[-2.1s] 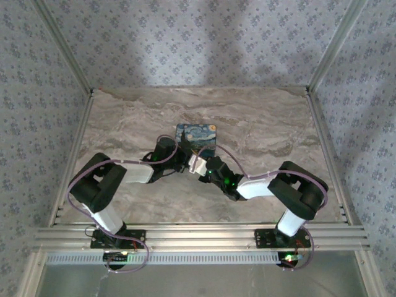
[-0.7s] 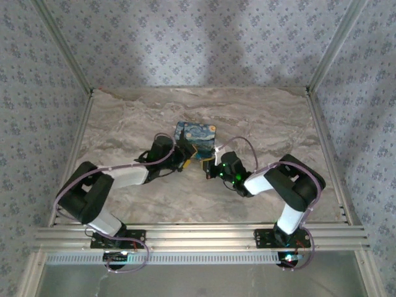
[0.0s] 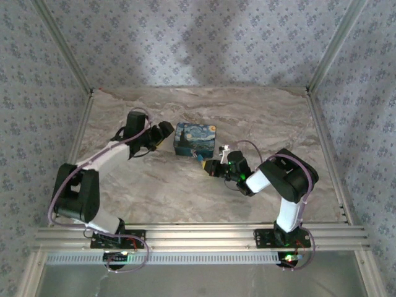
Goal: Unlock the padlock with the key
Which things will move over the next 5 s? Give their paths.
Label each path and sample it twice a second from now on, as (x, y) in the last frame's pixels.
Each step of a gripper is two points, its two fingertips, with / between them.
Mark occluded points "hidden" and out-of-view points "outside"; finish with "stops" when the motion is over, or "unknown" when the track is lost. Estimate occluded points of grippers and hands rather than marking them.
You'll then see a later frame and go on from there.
small blue padlock: (199, 157) (197, 159) (198, 158) (199, 156) (199, 157) (198, 157) (197, 157) (198, 157) (201, 156) (207, 154) (213, 151)
small silver key: (202, 163) (197, 165) (196, 163) (195, 160) (194, 160) (195, 160) (193, 161) (194, 162) (198, 161) (203, 158) (209, 154)
robot's left gripper: (163, 140)/(173, 130) (172, 146)/(180, 139) (179, 148)/(185, 144) (181, 150)/(187, 146) (181, 151)/(186, 146) (181, 151)/(186, 146) (180, 151)/(186, 146) (180, 151)/(186, 146) (180, 152)/(186, 147) (181, 153)/(187, 149) (175, 152)/(186, 145)
robot's right gripper: (204, 164)/(204, 164) (204, 158)/(211, 159) (202, 147)/(209, 147) (206, 154)/(214, 153) (198, 153)/(205, 152) (195, 152)/(201, 152) (196, 152)/(200, 152) (199, 152)/(200, 152) (203, 153)/(203, 153) (207, 150)/(207, 150) (218, 147)/(218, 147)

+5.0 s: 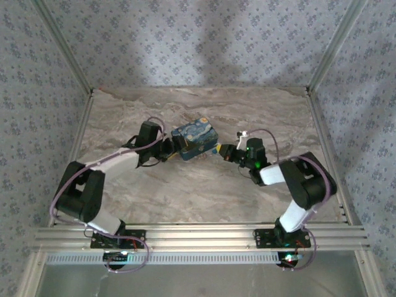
small blue padlock: (213, 151) (223, 157) (235, 183) (233, 189) (232, 192) stops
small silver key: (209, 154) (221, 161) (233, 187) (231, 193) (230, 198) stops
robot's left gripper: (176, 152)/(186, 145) (149, 131)/(163, 125) (133, 133)/(151, 126) (133, 134)/(151, 127) (133, 136)/(151, 129) (133, 136)/(151, 129) (116, 133)/(137, 126) (96, 143)/(119, 135) (99, 148)/(121, 141) (102, 147)/(124, 141) (107, 147)/(128, 143)
robot's right gripper: (218, 147)/(218, 147) (226, 151)/(226, 151) (236, 178)/(236, 178) (235, 188)/(235, 188) (231, 187)/(232, 187) (231, 183)/(235, 184) (247, 153)/(258, 154) (271, 142)/(293, 147) (270, 145)/(292, 148) (265, 145)/(285, 146) (264, 139)/(285, 140)

